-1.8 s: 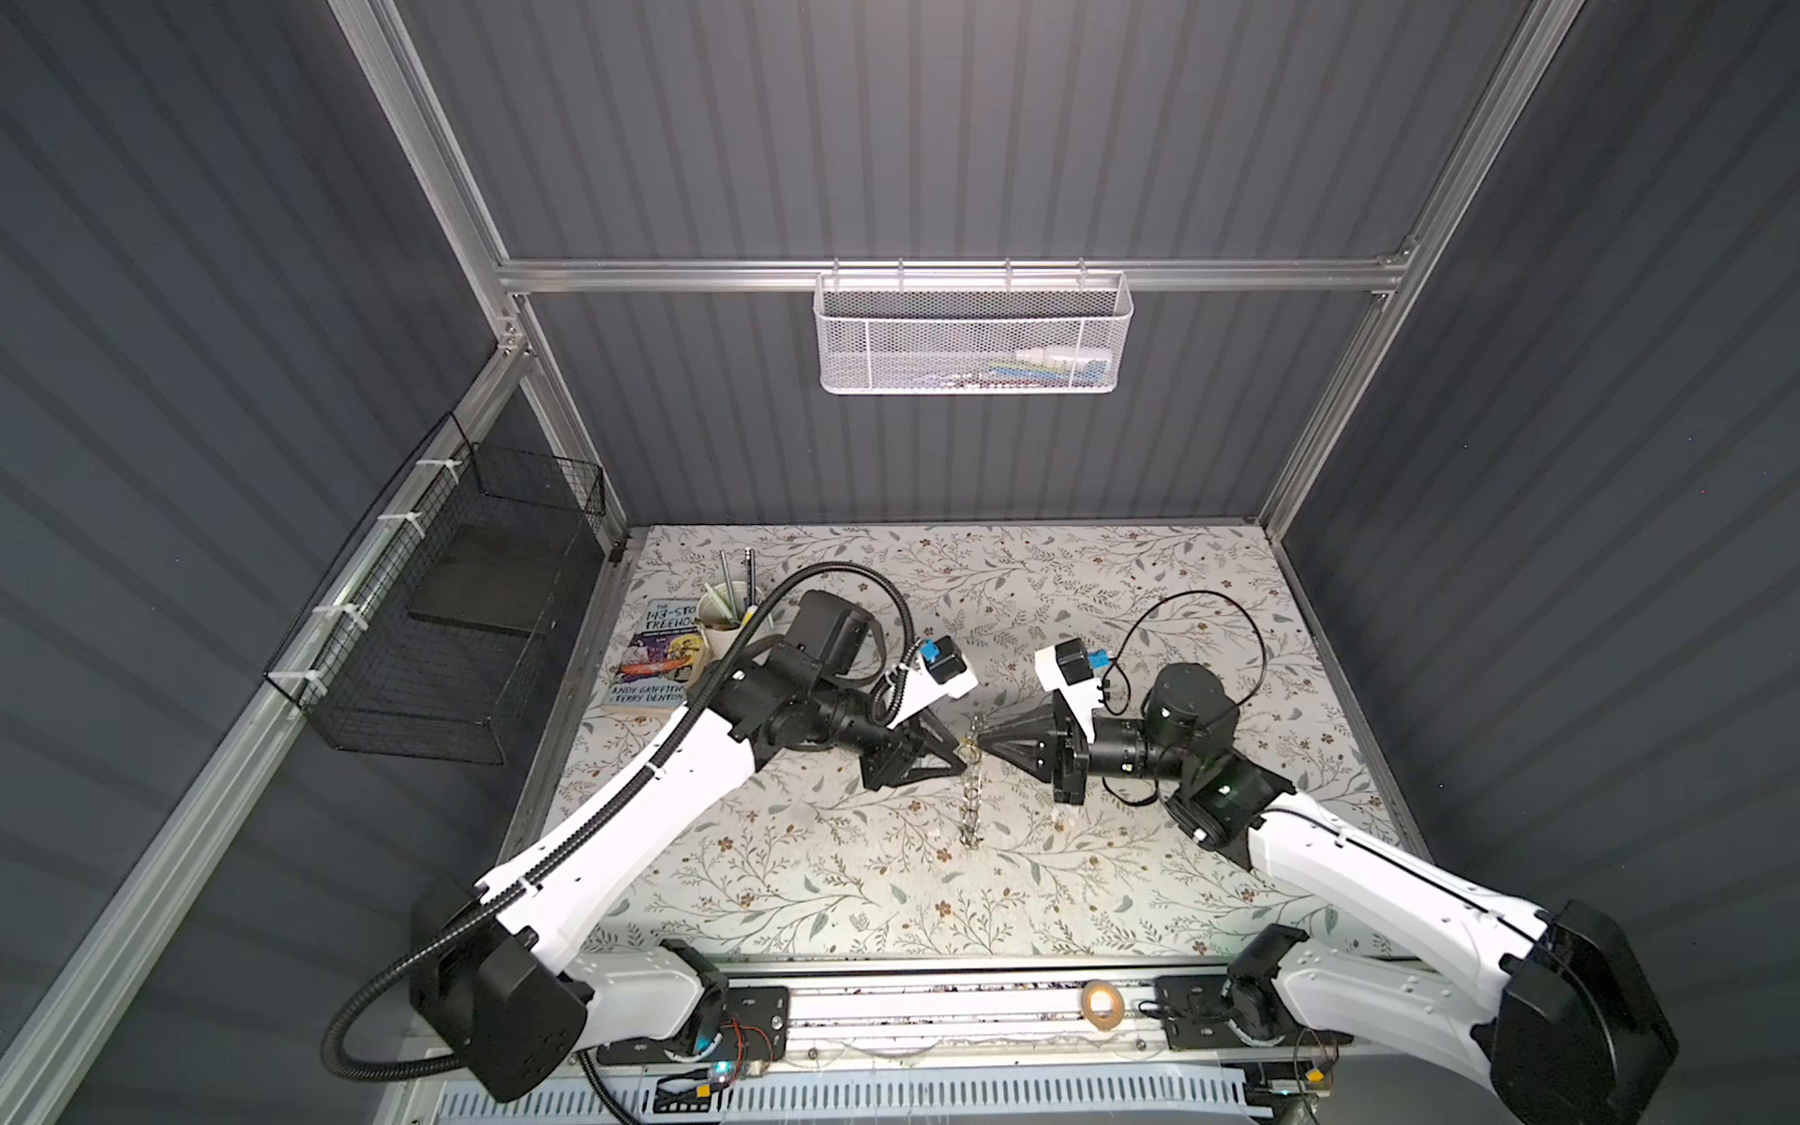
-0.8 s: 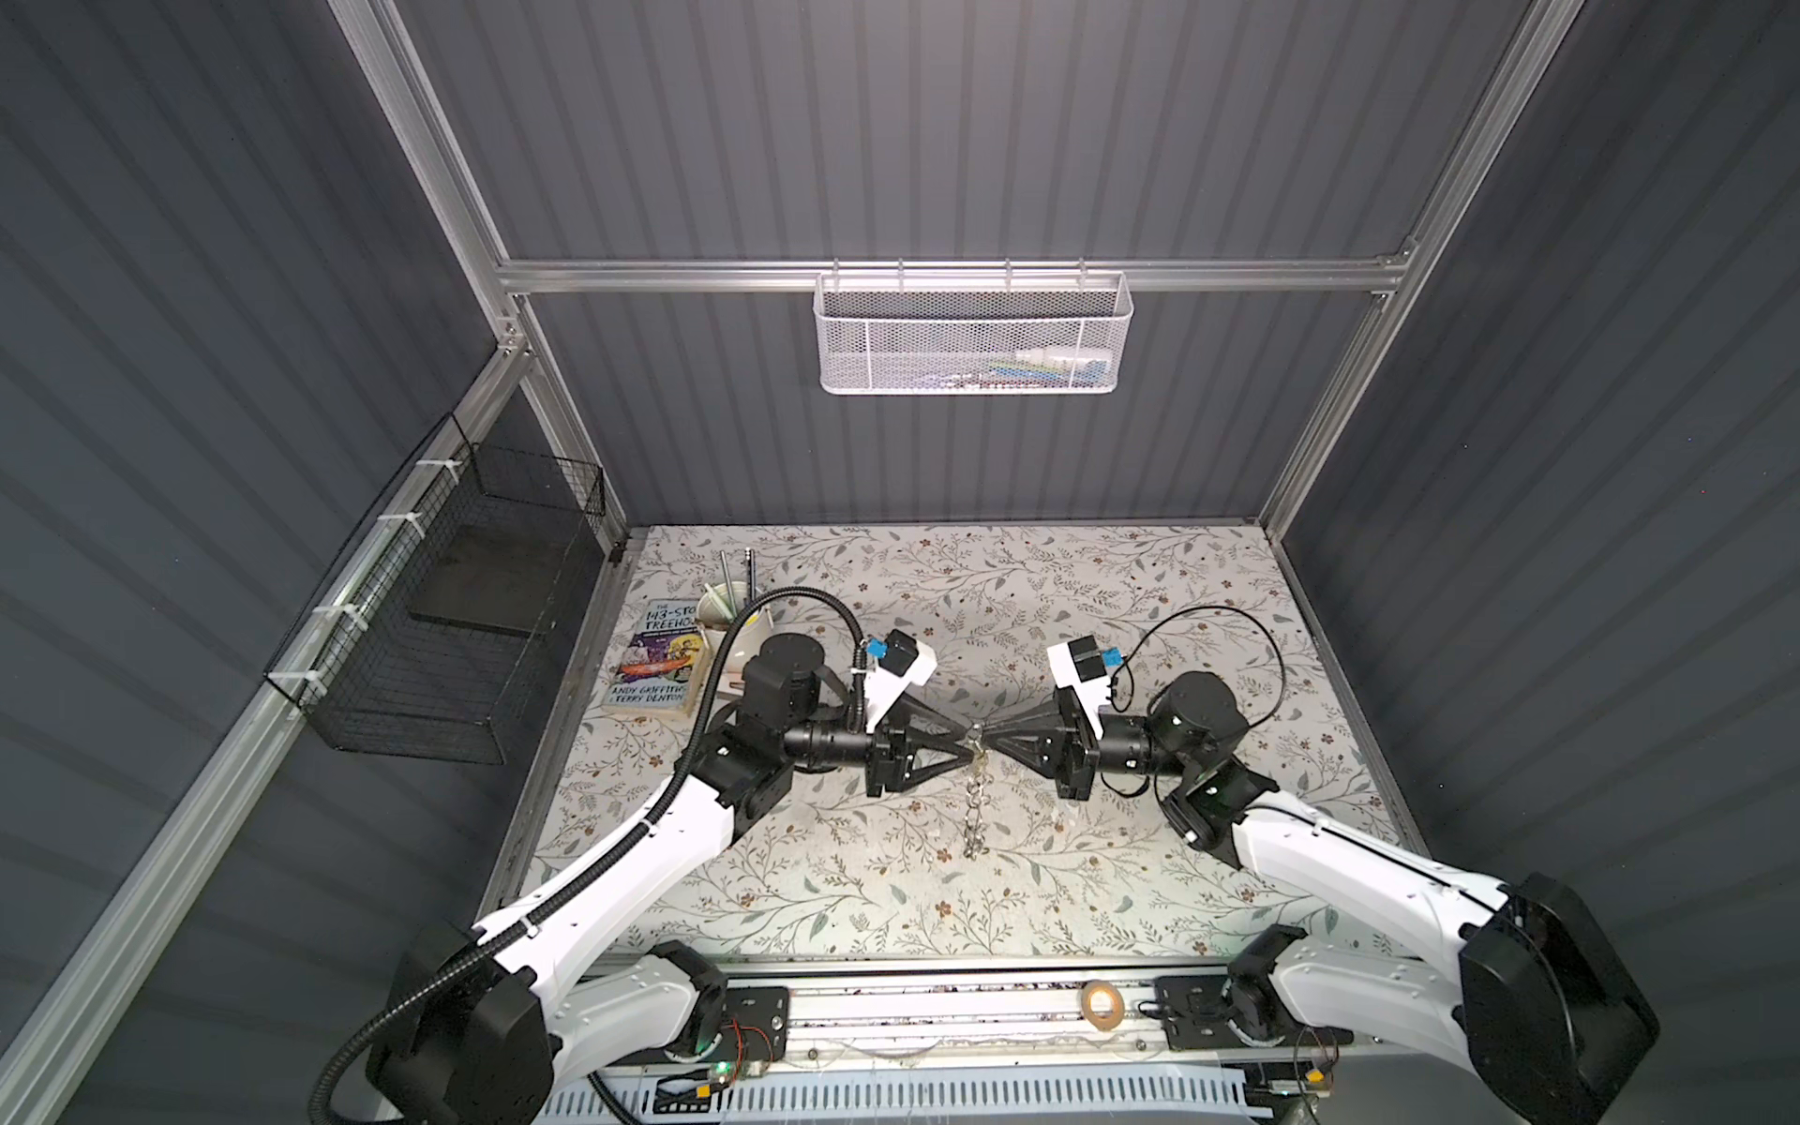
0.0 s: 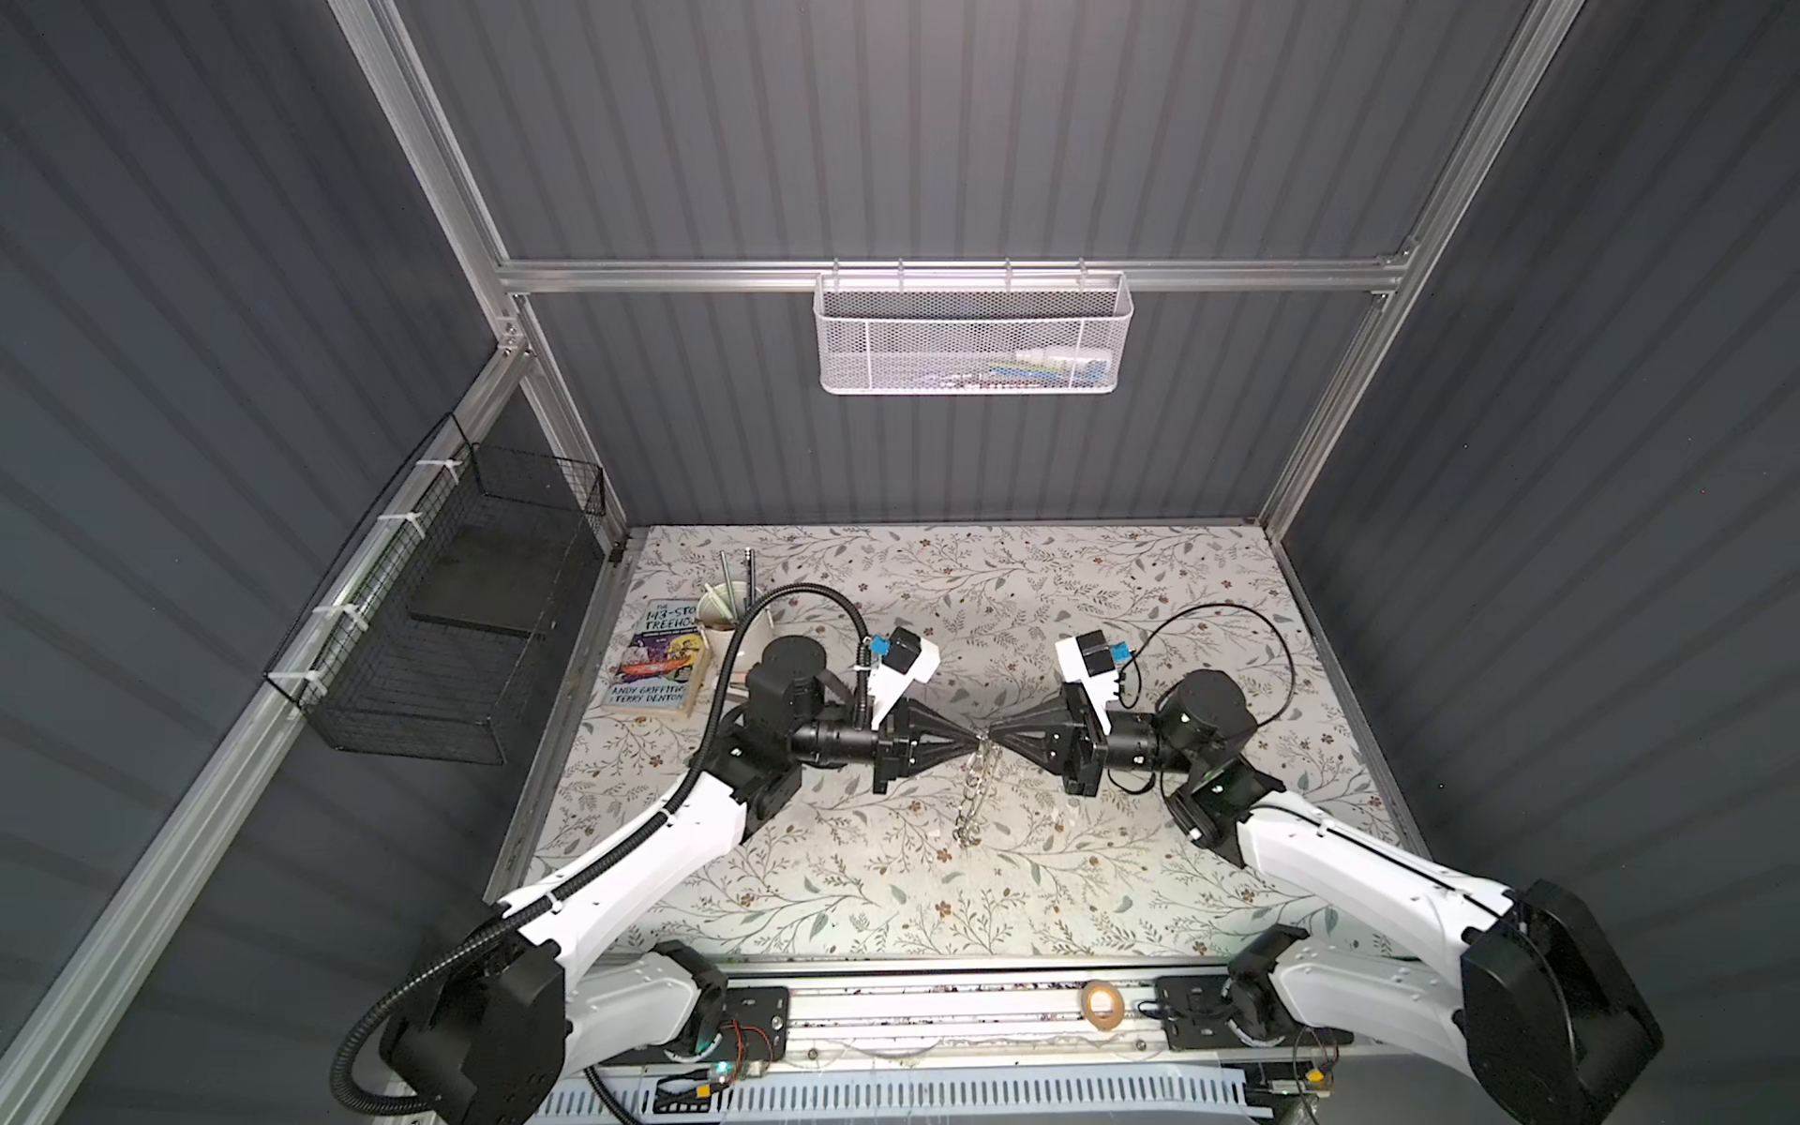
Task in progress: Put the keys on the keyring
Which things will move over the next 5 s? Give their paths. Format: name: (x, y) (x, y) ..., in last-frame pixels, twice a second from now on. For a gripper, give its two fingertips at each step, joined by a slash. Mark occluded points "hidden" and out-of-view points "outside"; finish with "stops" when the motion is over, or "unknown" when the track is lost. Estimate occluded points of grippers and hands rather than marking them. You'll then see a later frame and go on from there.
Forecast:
large flat metal keyring: (973, 790) (990, 787) (993, 781) (1014, 775) (1020, 777) (992, 782) (979, 786) (979, 789) (980, 792) (984, 796) (1000, 781)
robot's left gripper: (976, 741)/(976, 742) (977, 739)/(977, 739) (983, 741)/(983, 742) (988, 738)/(989, 741) (988, 729)/(991, 738) (958, 716)/(971, 731) (929, 711)/(948, 733) (957, 728)/(967, 754) (970, 737)/(975, 749) stops

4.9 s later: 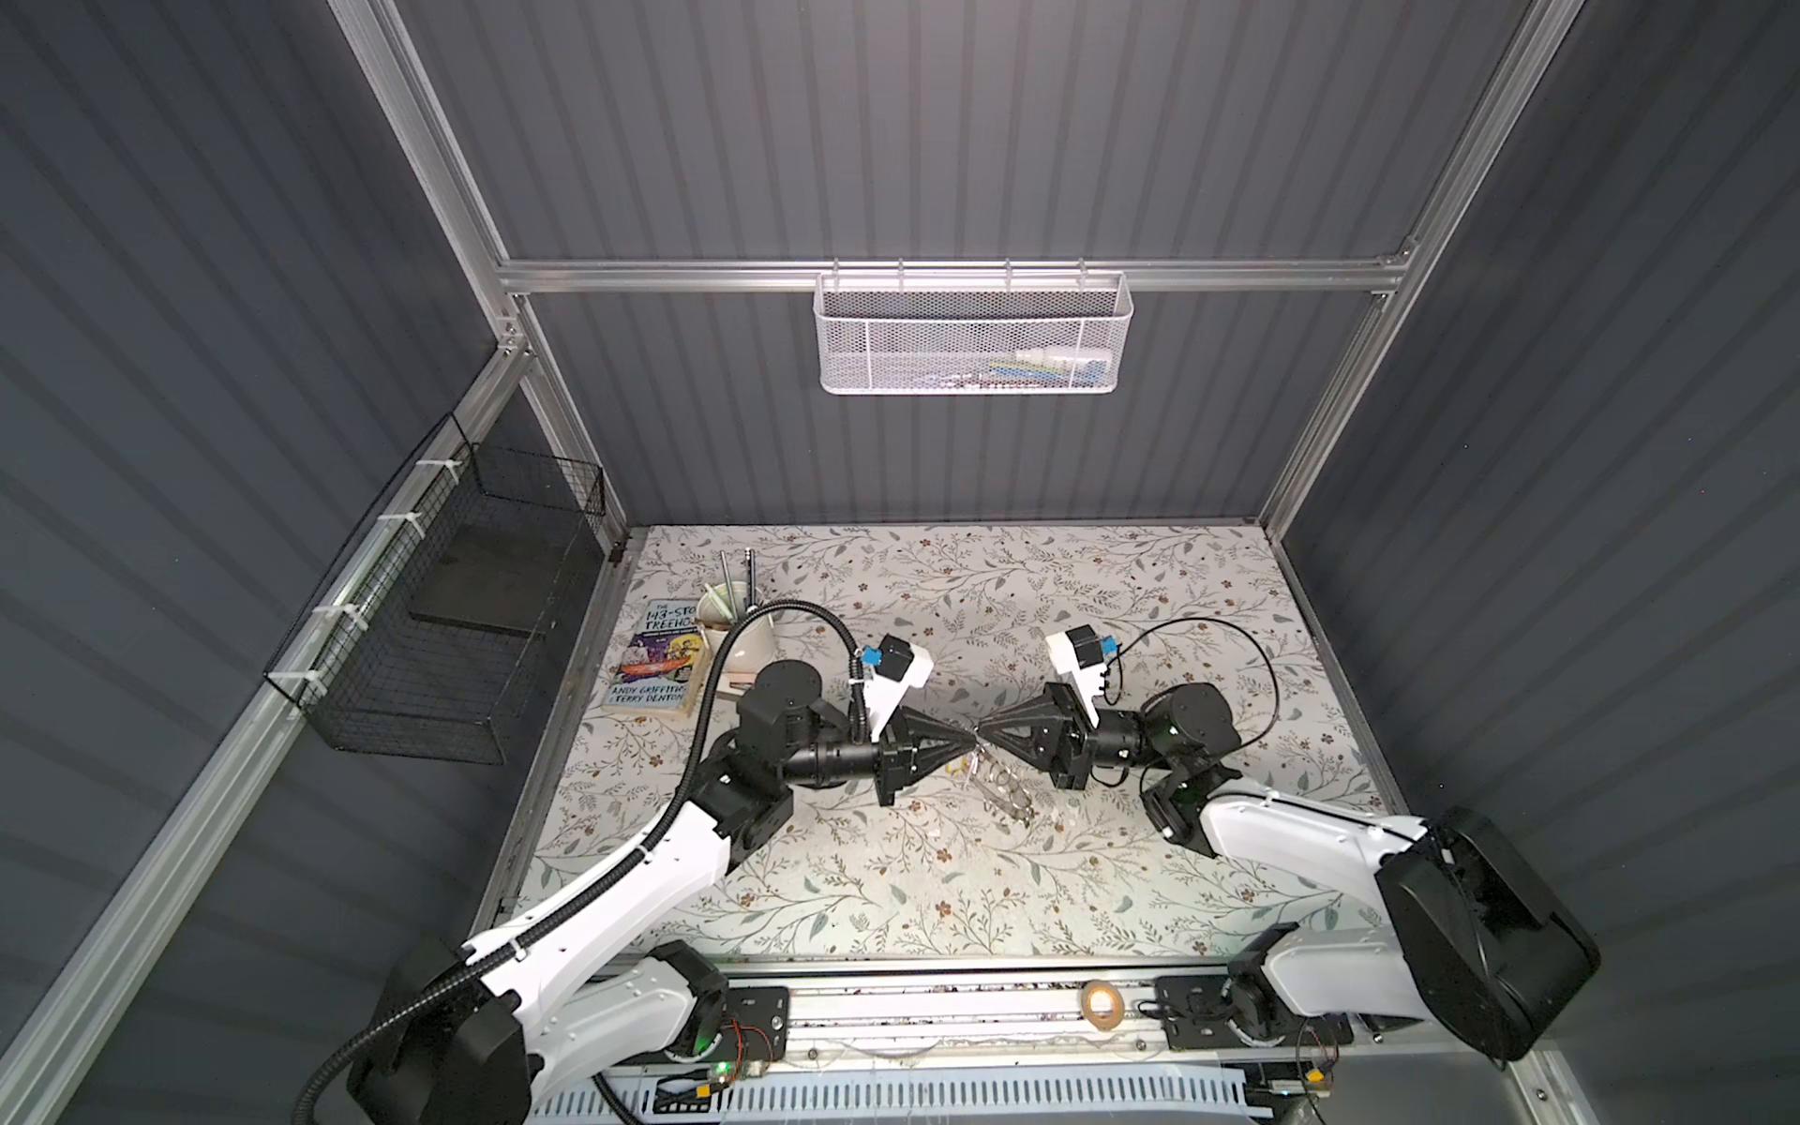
large flat metal keyring: (1004, 782) (970, 776) (951, 796) (962, 796) (959, 787) (966, 788) (964, 784) (961, 778) (954, 759) (969, 755) (996, 770)
robot's left gripper: (972, 739)/(972, 739) (961, 731)/(961, 732) (952, 733)/(953, 734) (955, 741)/(956, 742) (959, 738)/(960, 739) (963, 741)/(963, 741) (963, 742)/(964, 742) (956, 729)/(963, 740) (935, 732)/(948, 747) (977, 764)/(987, 786) (980, 767)/(981, 769)

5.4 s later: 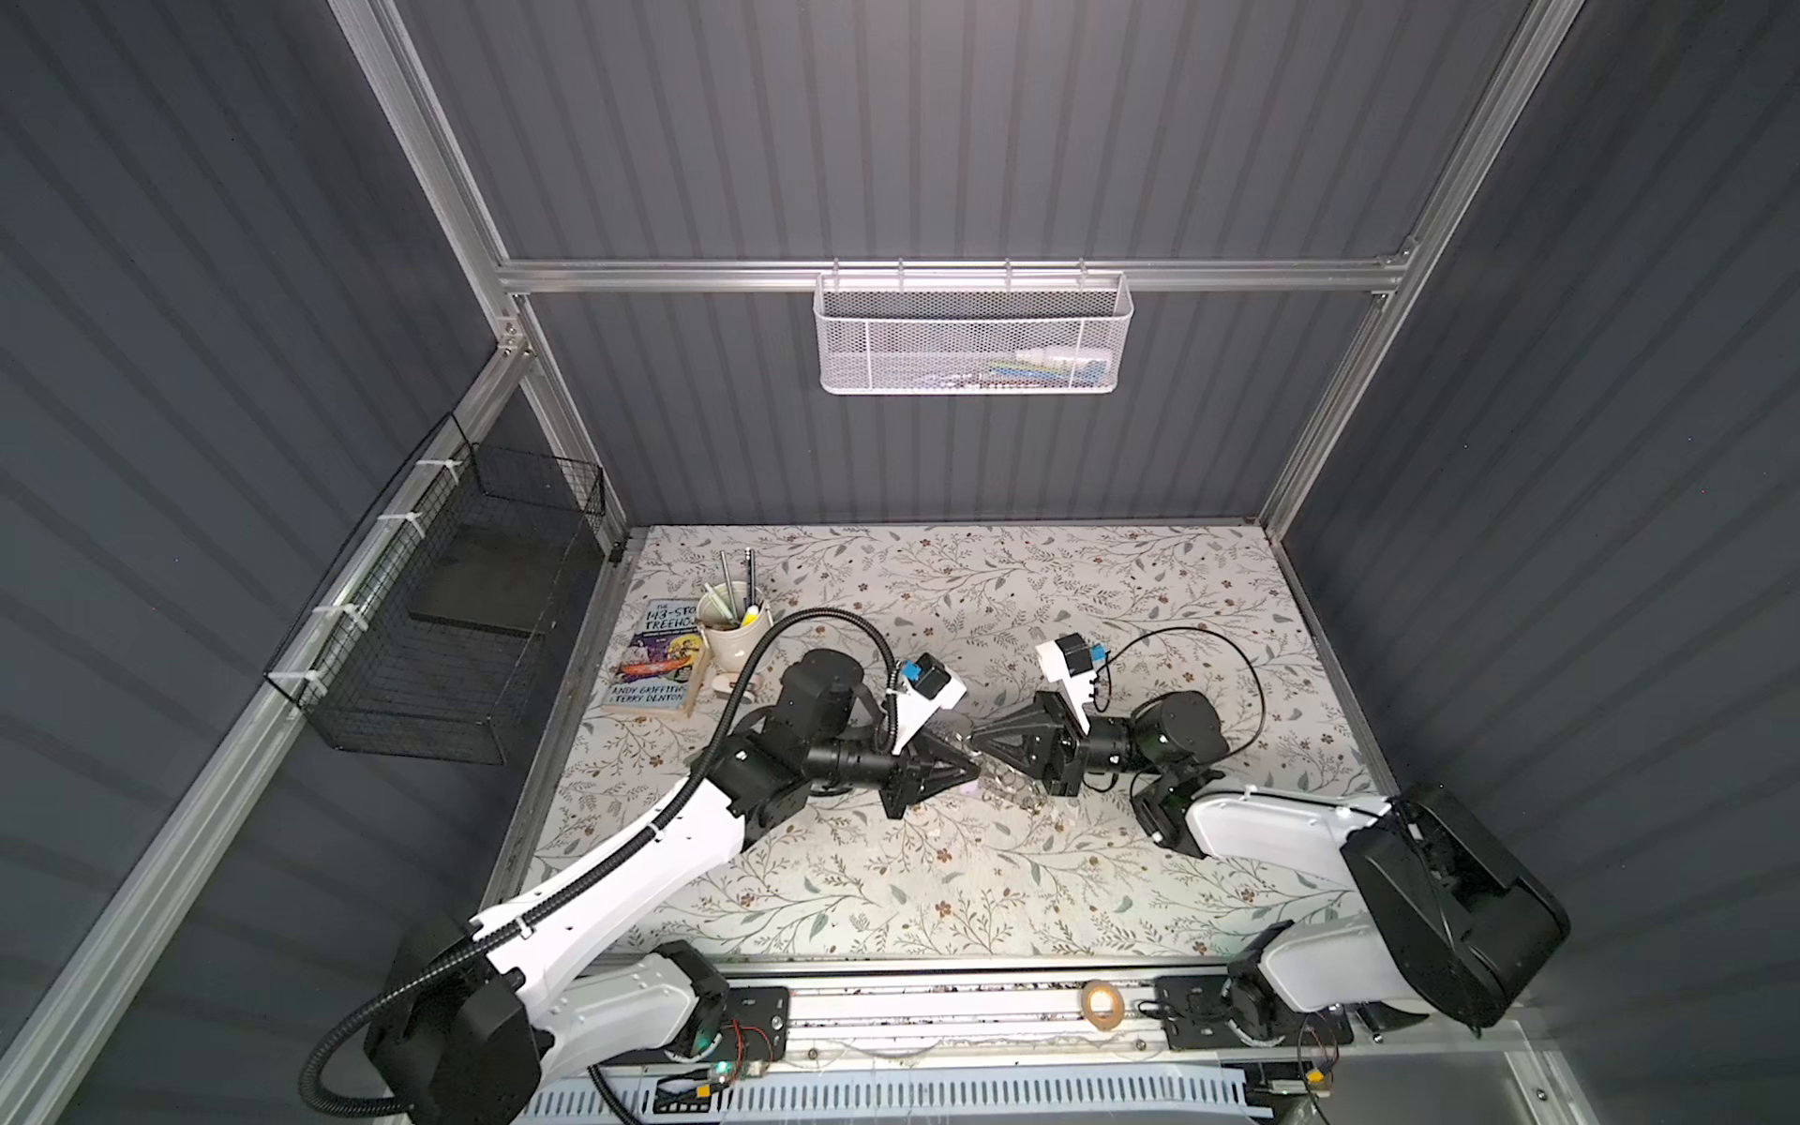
large flat metal keyring: (996, 768) (990, 773) (990, 783) (990, 792) (991, 794) (992, 791) (978, 772) (948, 741) (933, 734) (940, 740) (942, 755)
yellow-tagged key: (984, 762) (979, 765) (978, 763) (976, 760) (981, 758) (989, 755) (979, 739) (949, 717) (940, 719) (956, 738) (966, 750)
lilac-tagged key: (970, 785) (962, 785) (967, 773) (971, 761) (979, 757) (989, 757) (979, 742) (949, 722) (938, 727) (947, 750) (955, 768)
robot's left gripper: (976, 768)/(977, 771) (964, 770)/(966, 773) (967, 772)/(968, 775) (965, 765)/(969, 770) (944, 737)/(952, 746) (910, 717)/(953, 759) (881, 700)/(941, 736) (875, 698)/(938, 728) stops
robot's right gripper: (972, 739)/(972, 738) (971, 743)/(971, 742) (973, 744)/(973, 743) (978, 742)/(978, 741) (989, 744)/(989, 744) (994, 739)/(994, 738) (990, 715)/(990, 715) (940, 680)/(940, 679) (949, 702)/(949, 702) (979, 739)/(980, 739) (990, 735)/(997, 732)

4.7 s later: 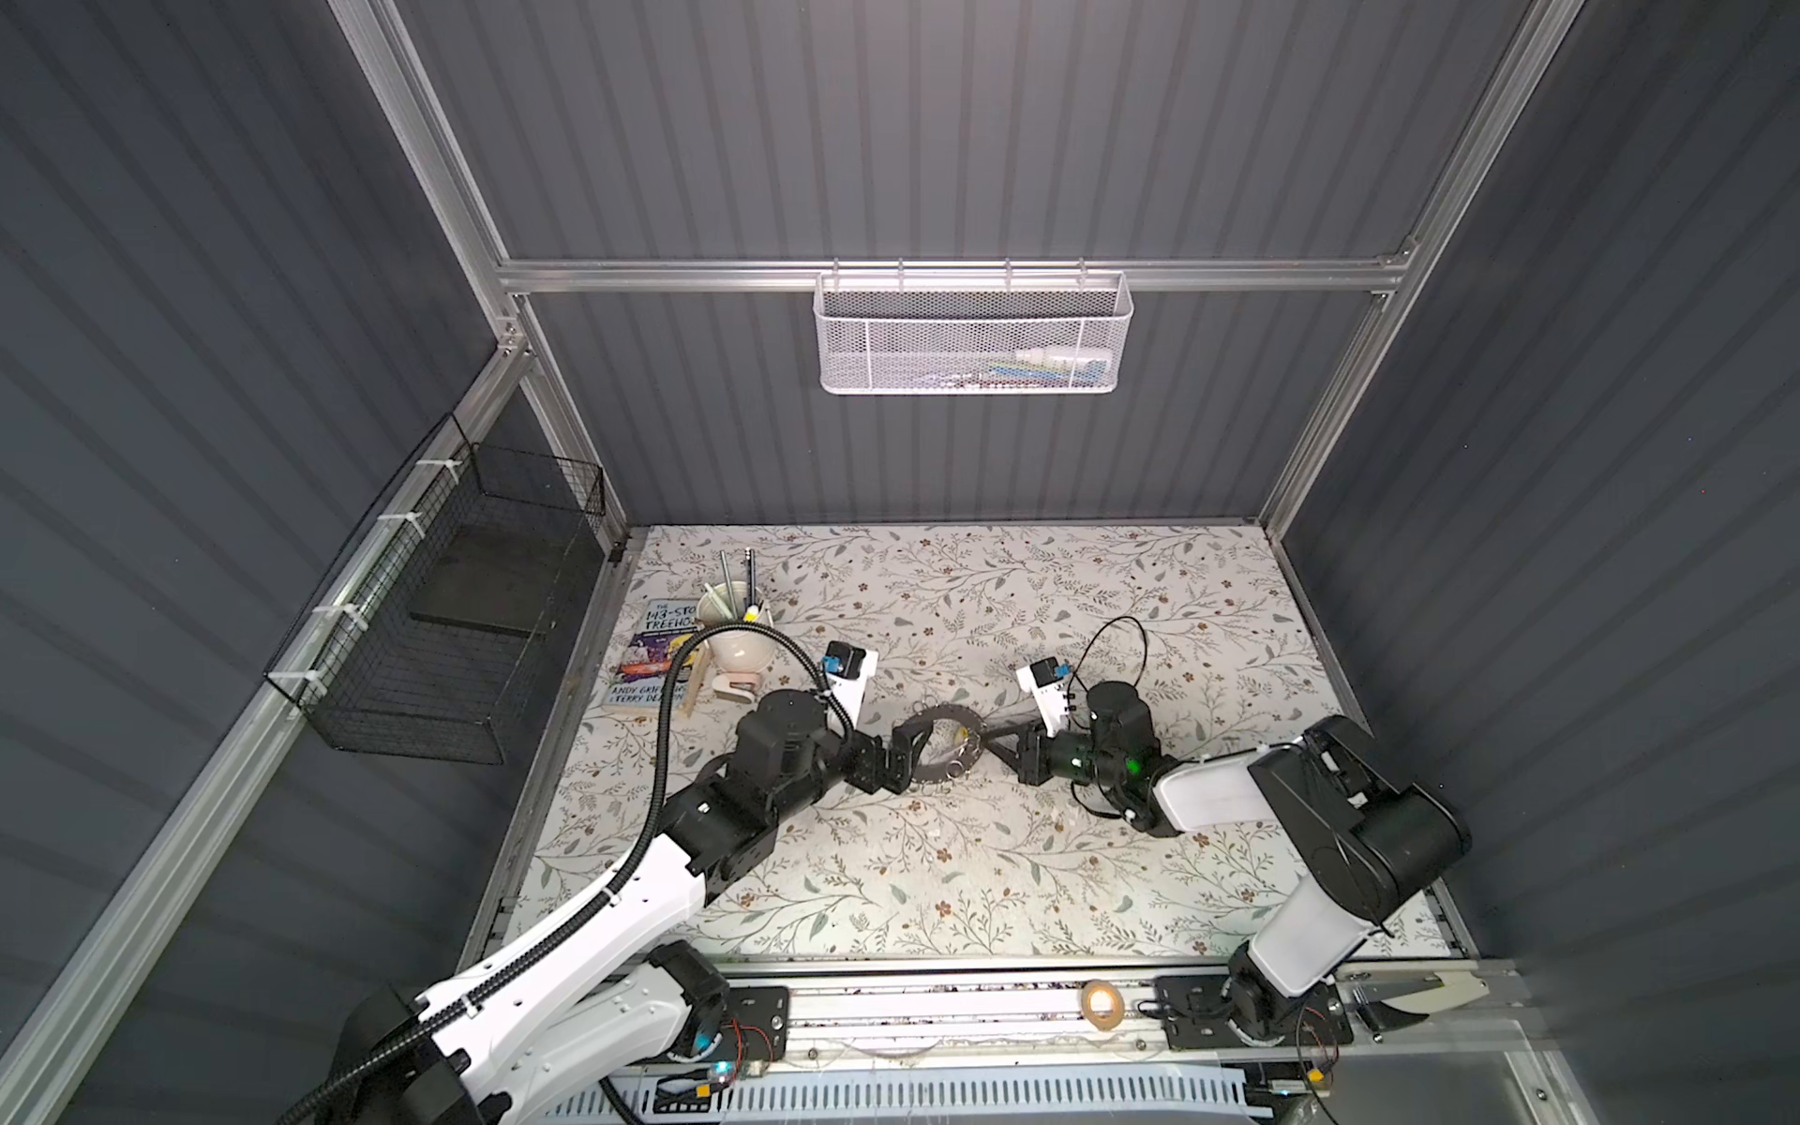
robot's left gripper: (866, 697)/(930, 726) (862, 696)/(927, 724) (857, 707)/(922, 733) (857, 707)/(922, 733) (857, 708)/(922, 734) (855, 708)/(921, 734) (856, 709)/(921, 735) (797, 714)/(869, 720) (686, 716)/(759, 694) (679, 708)/(748, 692) (680, 685)/(747, 673)
robot's right gripper: (982, 740)/(983, 739) (997, 725)/(1007, 721) (968, 739)/(988, 731) (964, 763)/(986, 753) (974, 763)/(979, 761) (977, 760)/(978, 760) (1007, 771)/(1016, 768) (1048, 688)/(1107, 679) (1172, 671)/(1245, 688) (1212, 693)/(1287, 719) (1197, 669)/(1269, 687)

